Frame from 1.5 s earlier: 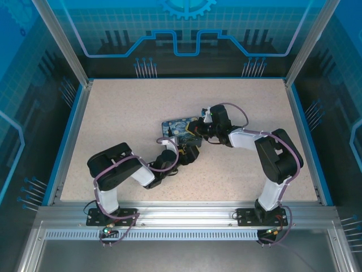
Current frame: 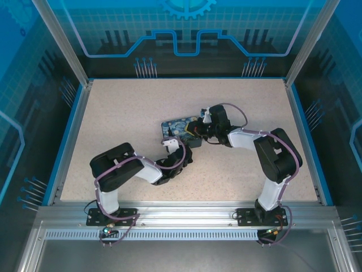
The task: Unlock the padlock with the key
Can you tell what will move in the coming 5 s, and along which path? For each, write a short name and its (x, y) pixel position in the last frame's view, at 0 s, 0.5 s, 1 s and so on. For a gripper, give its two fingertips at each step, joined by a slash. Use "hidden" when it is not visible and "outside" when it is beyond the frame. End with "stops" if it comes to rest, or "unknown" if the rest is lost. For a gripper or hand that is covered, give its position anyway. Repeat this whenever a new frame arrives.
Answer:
Starry Night tin box: (182, 134) (183, 134) (184, 135) (185, 135) (187, 134) stops
small blue padlock: hidden hidden hidden (188, 145) (190, 142) (191, 138) stops
small silver key: (186, 130) (194, 139) (203, 149) (208, 153) (206, 150) (204, 147) (202, 144) (201, 143) stops
robot's left gripper: (187, 150)/(188, 149) (188, 149)/(189, 149) (187, 151)/(188, 151) (190, 146)/(191, 145) (191, 142)/(191, 141) (194, 137)/(194, 137) stops
robot's right gripper: (186, 129)/(186, 129) (189, 119)/(189, 120) (206, 138)/(207, 138) (209, 156)/(210, 156) (207, 152)/(207, 152) (205, 148)/(205, 148) (203, 144)/(203, 144) (202, 143)/(202, 143) stops

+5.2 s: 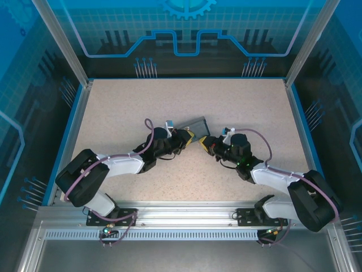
Starry Night tin box: (189, 132) (188, 131) (187, 131) (186, 130) (184, 129) (183, 130) (182, 131) (184, 133) stops
small silver key: (199, 141) (198, 140) (196, 140) (195, 139) (193, 138) (193, 136) (192, 135) (196, 141) (201, 143) stops
robot's right gripper: (201, 140)/(201, 140) (199, 140)/(199, 140) (198, 140)/(198, 140) (196, 138)/(196, 139) (195, 139)/(195, 139) (195, 136)/(195, 136) (194, 136)/(194, 136) (195, 146)/(195, 147) (203, 142)/(203, 143) (207, 141)/(207, 141) (206, 142)/(206, 142)

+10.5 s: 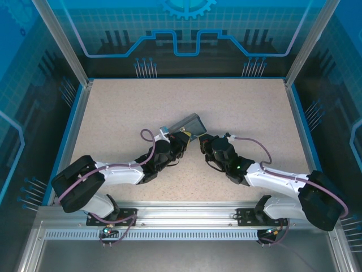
Starry Night tin box: (186, 130) (186, 130) (186, 130) (186, 130) (186, 130) (186, 130) (185, 130) (185, 131) (184, 132) (175, 134) (176, 141)
small blue padlock: (191, 135) (191, 135) (191, 135) (191, 135) (191, 135) (191, 135) (191, 135) (190, 136) (189, 136) (179, 138) (181, 145)
small silver key: (198, 136) (196, 137) (199, 137) (199, 137) (198, 137) (197, 137) (197, 136) (201, 140) (204, 143) (202, 144) (194, 145)
robot's left gripper: (189, 136)/(190, 135) (189, 136)/(190, 135) (189, 136)/(190, 135) (189, 136)/(190, 135) (189, 136)/(190, 135) (189, 136)/(190, 135) (189, 135)/(189, 135) (190, 136)/(190, 135) (187, 137)/(188, 136) (177, 139)/(177, 138) (179, 146)/(179, 146)
robot's right gripper: (200, 136)/(200, 137) (199, 137)/(199, 137) (203, 136)/(203, 137) (202, 138)/(202, 138) (200, 138)/(200, 138) (200, 137)/(200, 137) (199, 136)/(199, 137) (197, 137)/(197, 137) (207, 144)/(207, 144) (207, 144)/(207, 144) (195, 145)/(196, 146)

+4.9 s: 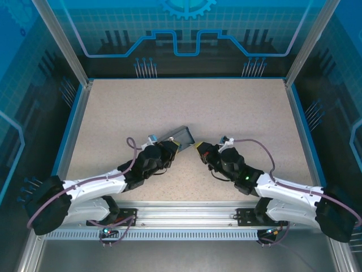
small blue padlock: (179, 145) (184, 145) (185, 145) (185, 146) (185, 146) (186, 146) (186, 146) (186, 146) (185, 147) (184, 150) (185, 154)
small silver key: (194, 144) (192, 147) (192, 149) (192, 149) (191, 148) (191, 147) (191, 147) (191, 146) (190, 148) (188, 152) (188, 156)
robot's left gripper: (178, 146)/(178, 145) (182, 145)/(183, 145) (183, 146)/(183, 145) (183, 146)/(184, 145) (184, 146)/(184, 145) (184, 145)/(184, 144) (184, 145)/(184, 144) (184, 145)/(184, 144) (186, 146)/(186, 145) (184, 148)/(184, 148) (184, 153)/(185, 153)
robot's right gripper: (197, 145)/(197, 145) (195, 147)/(195, 147) (196, 149)/(196, 149) (195, 148)/(195, 149) (194, 147)/(194, 148) (194, 147)/(194, 147) (194, 147)/(194, 147) (194, 146)/(194, 146) (193, 147)/(193, 147) (190, 148)/(190, 149) (190, 154)/(190, 154)

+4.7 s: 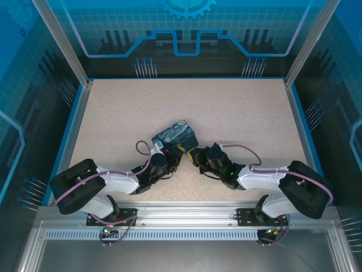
small blue padlock: (183, 151) (186, 156) (186, 161) (186, 160) (185, 162) (185, 164) (185, 164) (183, 158) stops
small silver key: (188, 153) (189, 158) (189, 162) (189, 162) (188, 165) (187, 167) (186, 167) (184, 162) hidden hidden hidden
robot's left gripper: (183, 151)/(183, 151) (185, 156)/(185, 156) (186, 162)/(186, 162) (185, 162)/(185, 162) (184, 164)/(185, 164) (181, 165)/(189, 164) (166, 158)/(179, 156) (154, 143)/(168, 135) (154, 139)/(168, 130) stops
robot's right gripper: (190, 151)/(190, 152) (190, 156)/(190, 156) (191, 160)/(191, 160) (190, 157)/(191, 163) (195, 145)/(200, 156) (196, 153)/(204, 159) (186, 157)/(194, 161) (176, 145)/(185, 148) (184, 155)/(191, 154) (183, 160)/(190, 157) (181, 160)/(187, 157)

